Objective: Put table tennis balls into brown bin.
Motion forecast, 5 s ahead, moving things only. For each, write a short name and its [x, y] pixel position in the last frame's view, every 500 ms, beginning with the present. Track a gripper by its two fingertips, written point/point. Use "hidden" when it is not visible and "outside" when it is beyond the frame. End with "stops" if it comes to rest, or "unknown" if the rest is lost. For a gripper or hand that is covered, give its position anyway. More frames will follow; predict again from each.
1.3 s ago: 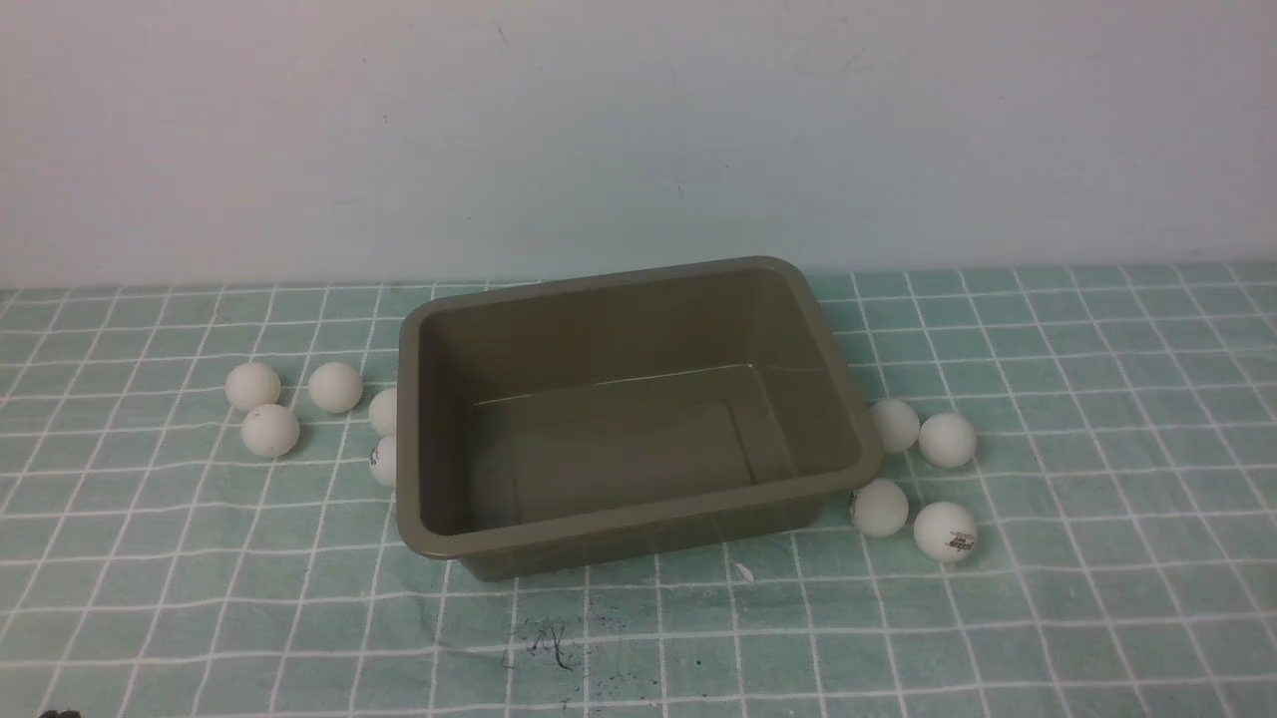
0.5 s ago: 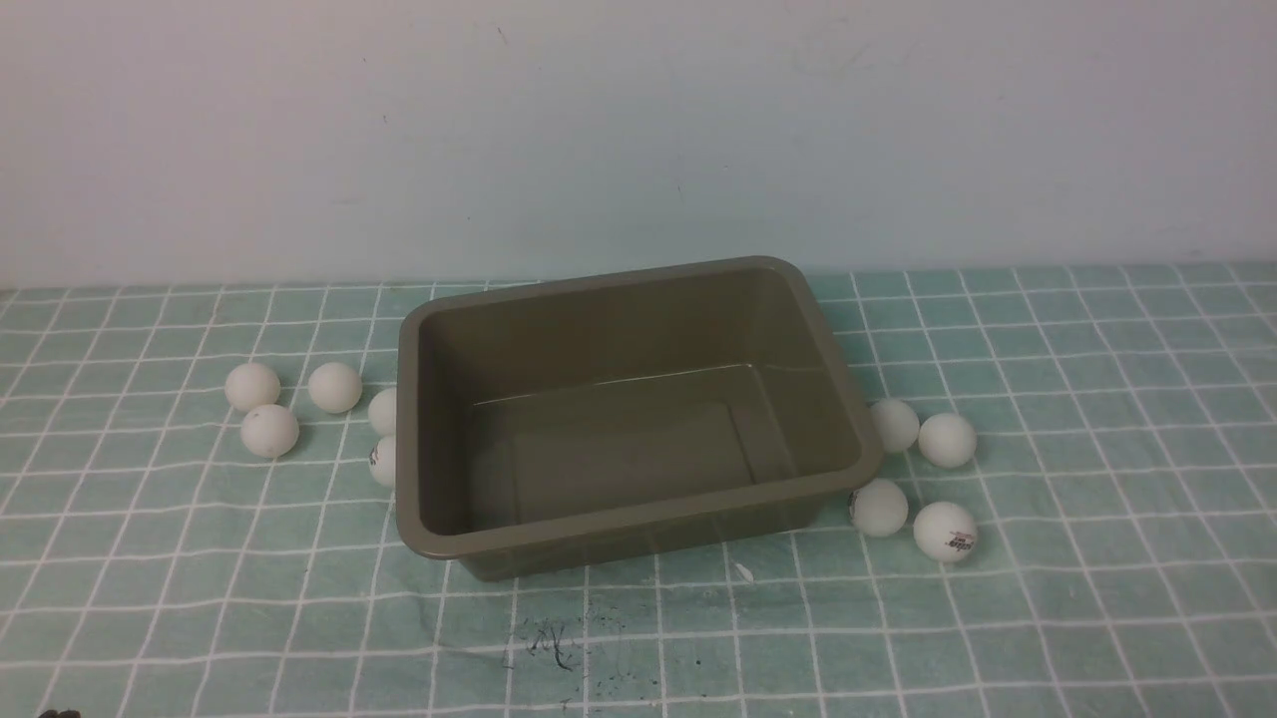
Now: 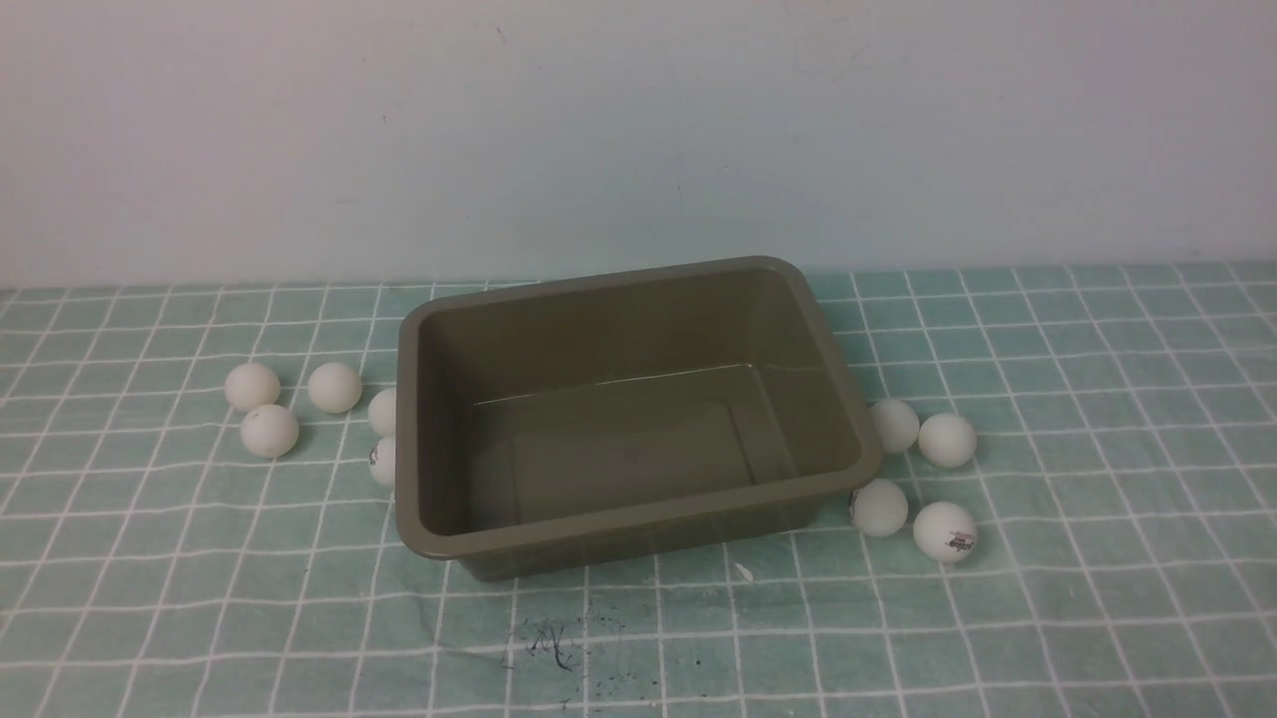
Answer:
white table tennis ball: [269, 431] [269, 431] [269, 431] [269, 431] [269, 431] [264, 433] [321, 394] [478, 405] [579, 489] [634, 478] [642, 453]
white table tennis ball: [946, 533] [946, 533] [946, 533] [946, 533] [946, 533] [946, 533] [946, 533] [947, 533] [953, 456] [811, 440] [701, 428]
white table tennis ball: [251, 387] [251, 387] [251, 387] [251, 387] [251, 387] [251, 387] hidden [251, 387] [251, 387] [251, 387] [217, 342]
robot's left gripper: outside outside [166, 488]/[166, 488] [291, 394]/[291, 394] [220, 376]/[222, 376] [236, 424]/[300, 419] [223, 379]/[273, 376] [481, 375]/[532, 385] [226, 247]/[230, 247] [215, 340]/[277, 340] [211, 383]/[254, 385]
robot's right gripper: outside outside outside [1271, 558]/[1271, 558] [1273, 522]/[1273, 522] outside [1152, 476]/[1159, 476] [937, 495]/[1004, 475] [940, 544]/[987, 532] [742, 327]/[795, 313] [941, 225]/[1015, 200]

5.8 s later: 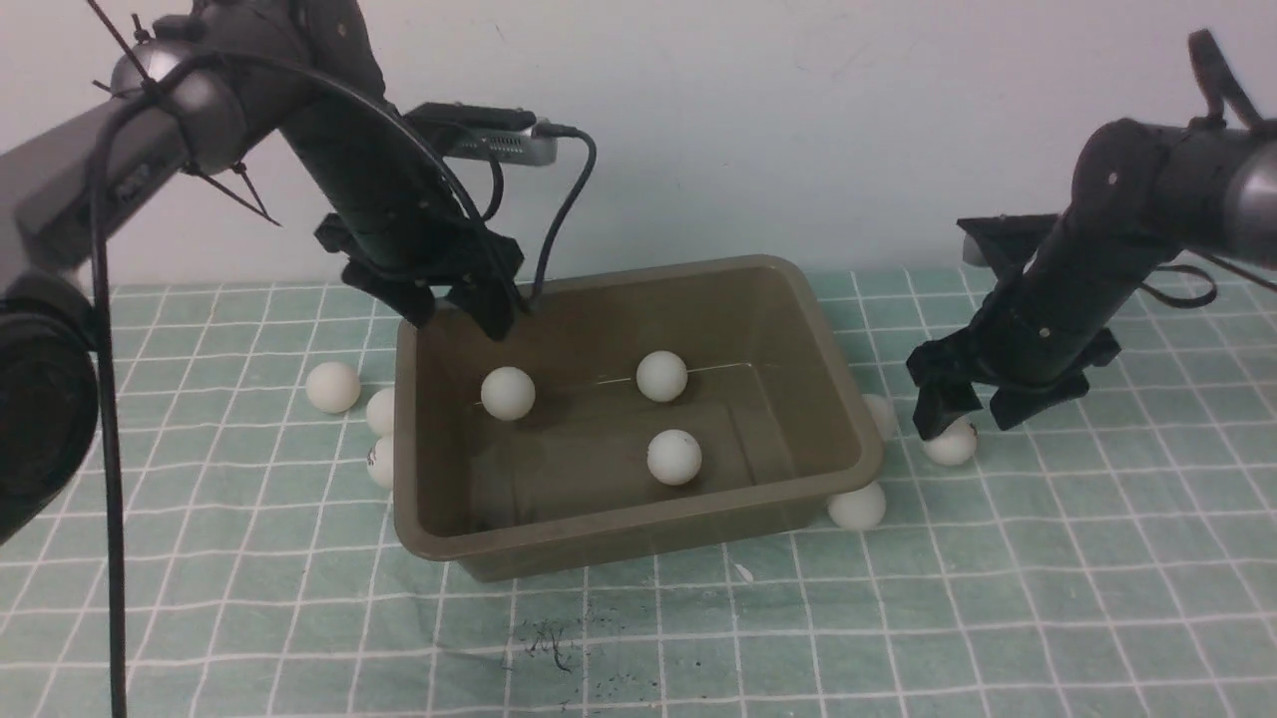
brown plastic bin: [635, 415] [635, 415] [635, 415] [630, 414] [617, 413] [594, 411] [618, 412] [677, 414] [688, 415] stops
white table tennis ball: [674, 457] [676, 462] [676, 475] [661, 480] [625, 477] [593, 484] [611, 484] [652, 471] [679, 470] [694, 471] [694, 471]
white table tennis ball: [663, 377] [673, 380] [691, 375] [685, 373] [664, 380] [653, 387] [676, 388] [715, 390] [749, 389] [764, 388] [730, 391]
white table tennis ball: [507, 393] [622, 416] [658, 415] [577, 418] [519, 437] [548, 448] [567, 461] [598, 462] [622, 467] [637, 466] [638, 463]
white table tennis ball: [948, 441] [924, 382] [793, 350] [726, 494] [678, 496] [645, 504] [671, 504] [707, 506] [733, 507] [749, 507] [750, 507]
white table tennis ball: [335, 387] [335, 387] [327, 383] [351, 345] [475, 255] [524, 493] [545, 506] [570, 510] [603, 514] [621, 512] [606, 507]
white table tennis ball: [856, 503] [856, 503] [856, 503] [855, 503] [852, 503] [861, 503] [862, 467] [814, 384] [769, 448] [744, 449] [740, 432]
white table tennis ball: [870, 421] hidden hidden hidden hidden [816, 405] [845, 407] [916, 412] [978, 425] [1005, 434] [1002, 429]
white table tennis ball: [397, 461] [397, 461] [397, 461] [397, 461] [397, 461] hidden hidden [397, 461] [397, 461] [408, 435] [463, 304]
robot's left gripper: [438, 317]/[501, 330] [207, 236]/[207, 236] [287, 383]/[351, 381] [296, 305]/[338, 305] [471, 227]/[514, 237] [390, 177]/[419, 185] [311, 340]/[311, 340] [444, 394]/[444, 394] [351, 383]/[368, 385] [373, 469]/[428, 474] [444, 299]/[489, 304]
robot's right gripper: [931, 427]/[997, 420] [953, 380]/[1001, 375] [737, 283]/[814, 273] [977, 302]/[1014, 298] [882, 494]/[944, 480] [832, 502]/[901, 487] [883, 422]/[931, 419] [780, 341]/[827, 334] [946, 273]/[1022, 251] [1132, 273]/[1206, 282] [1029, 394]/[1094, 402]

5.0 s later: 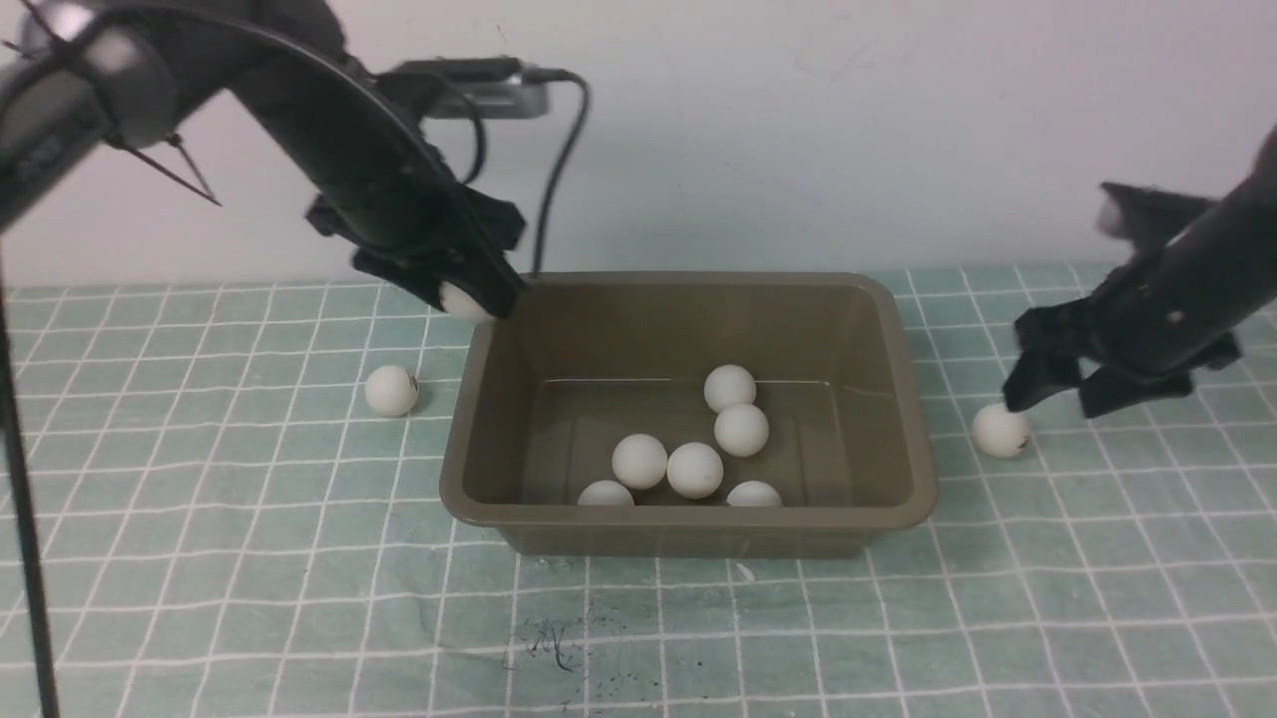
white table tennis ball: [694, 471] [694, 471] [694, 471] [688, 497] [670, 501] stops
white table tennis ball: [728, 391] [728, 391] [750, 391] [746, 389] [730, 391] [734, 391] [744, 390] [754, 389] [744, 390] stops
white table tennis ball: [638, 463] [638, 463] [638, 463] [615, 459] [593, 451] [609, 453] [623, 457] [637, 461] stops
white table tennis ball: [740, 431] [740, 431] [742, 431] [774, 425] [716, 443] [674, 467] [688, 465] [701, 463] [706, 467] stops
white table tennis ball: [1002, 429] [1018, 431] [882, 253] [672, 409] [585, 377] [555, 377] stops
white table tennis ball: [467, 295] [545, 453] [547, 479] [539, 479] [541, 473] [555, 465] stops
white table tennis ball: [391, 391] [397, 389] [397, 389] [389, 389] [413, 243] [609, 405] [680, 421] [752, 438] [792, 457] [779, 456] [756, 445]
robot's left gripper: [451, 302]/[496, 307] [499, 309]/[552, 320] [323, 269]/[334, 269] [349, 387]/[409, 389] [402, 252]/[444, 255] [568, 301]/[629, 323] [507, 123]/[508, 123] [274, 214]/[274, 214] [196, 458]/[196, 458] [63, 419]/[63, 419] [29, 694]/[29, 694]
robot's right gripper: [1021, 399]/[1085, 406] [988, 436]/[1035, 438] [849, 251]/[893, 252] [927, 58]/[991, 61] outside outside outside outside stops

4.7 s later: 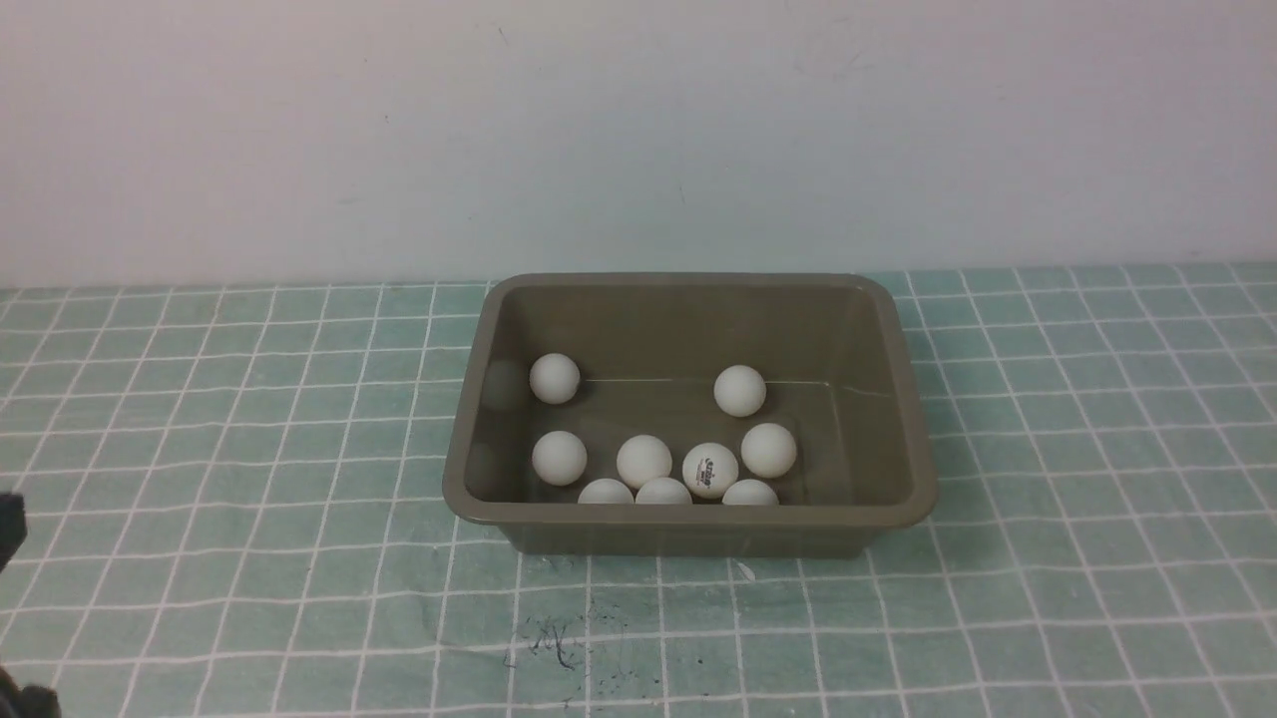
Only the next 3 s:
white table tennis ball: [768, 451] [748, 441] [727, 431] [709, 422] stops
robot's left gripper: [2, 506]/[2, 506] outside stops

